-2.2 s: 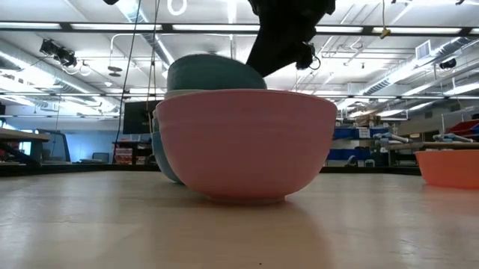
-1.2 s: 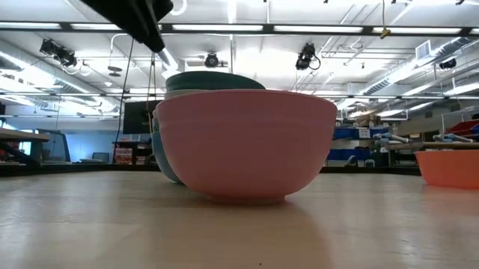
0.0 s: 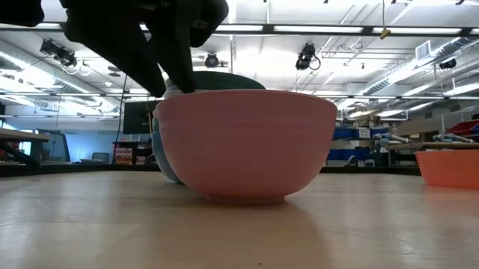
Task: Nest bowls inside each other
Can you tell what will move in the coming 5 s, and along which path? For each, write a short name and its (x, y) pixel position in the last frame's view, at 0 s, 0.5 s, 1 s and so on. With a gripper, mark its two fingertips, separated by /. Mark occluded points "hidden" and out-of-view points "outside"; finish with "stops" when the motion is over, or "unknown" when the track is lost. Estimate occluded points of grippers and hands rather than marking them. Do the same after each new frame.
dark green bowl: (215, 99) (215, 99) hidden hidden (208, 107) stops
light pink bowl: (245, 145) (252, 144) (247, 135) (234, 120) (242, 16) (224, 52) (216, 65) (207, 87) stops
robot's left gripper: (193, 89)/(167, 92) (186, 115)/(158, 118) (190, 151)/(175, 154) (182, 124)/(182, 124) outside (197, 50)/(197, 50) (193, 62)/(193, 62) (193, 81)/(187, 80) (199, 10)/(193, 2) outside outside
robot's right gripper: outside outside outside outside outside outside outside outside (310, 37)/(313, 39) (273, 94)/(276, 97) (268, 113)/(269, 117)

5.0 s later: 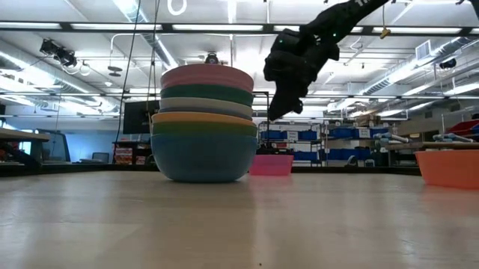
small magenta bowl: (270, 165) (270, 165) (270, 143) (269, 120) (257, 78) (231, 32) (220, 72) hidden hidden hidden hidden
robot's right gripper: (268, 113)/(269, 117) (276, 145)/(276, 145) (276, 164)/(276, 163) (276, 160)/(276, 160) (259, 35)/(259, 35) (231, 6)/(231, 6) (219, 62)/(219, 63) (264, 49)/(263, 58) (423, 56)/(420, 64) (475, 129)/(470, 130) outside/(475, 166)

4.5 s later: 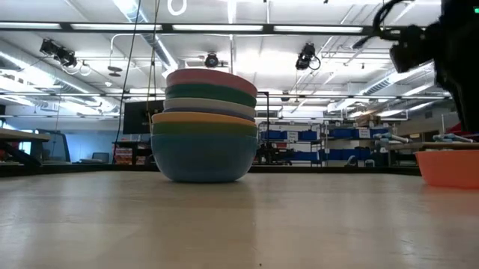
small orange bowl: (458, 169) (457, 168) (438, 151) (301, 46) (246, 48) (221, 72) hidden hidden hidden hidden hidden
robot's right gripper: (475, 129)/(470, 130) outside/(475, 166) (462, 162)/(462, 162) (286, 12)/(286, 12) (230, 35)/(230, 35) (217, 63)/(218, 64) (225, 53)/(227, 59) outside outside outside outside

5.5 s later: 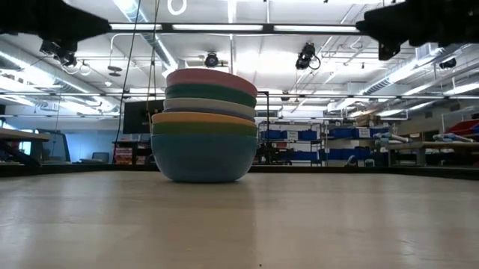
robot's left gripper: (110, 24)/(107, 20) (113, 63)/(112, 60) (114, 57)/(114, 54) (123, 64)/(125, 63) (131, 75)/(131, 73) (134, 85)/(132, 82) (136, 77)/(134, 74) (135, 83)/(134, 80) (135, 83)/(134, 80) (136, 80)/(135, 76) (135, 65)/(133, 60)
robot's right gripper: (364, 15)/(357, 23) (366, 49)/(360, 55) (365, 42)/(359, 48) (363, 49)/(357, 55) (360, 56)/(354, 61) (357, 60)/(352, 64) (377, 18)/(367, 26) outside outside outside (395, 13)/(385, 22)

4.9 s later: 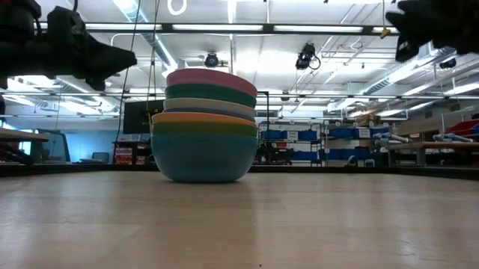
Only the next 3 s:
robot's left gripper: (135, 59)/(133, 54) (135, 80)/(133, 76) stops
robot's right gripper: (399, 2)/(388, 11) (389, 37)/(380, 43) (379, 59)/(372, 65) (378, 69)/(372, 74) stops

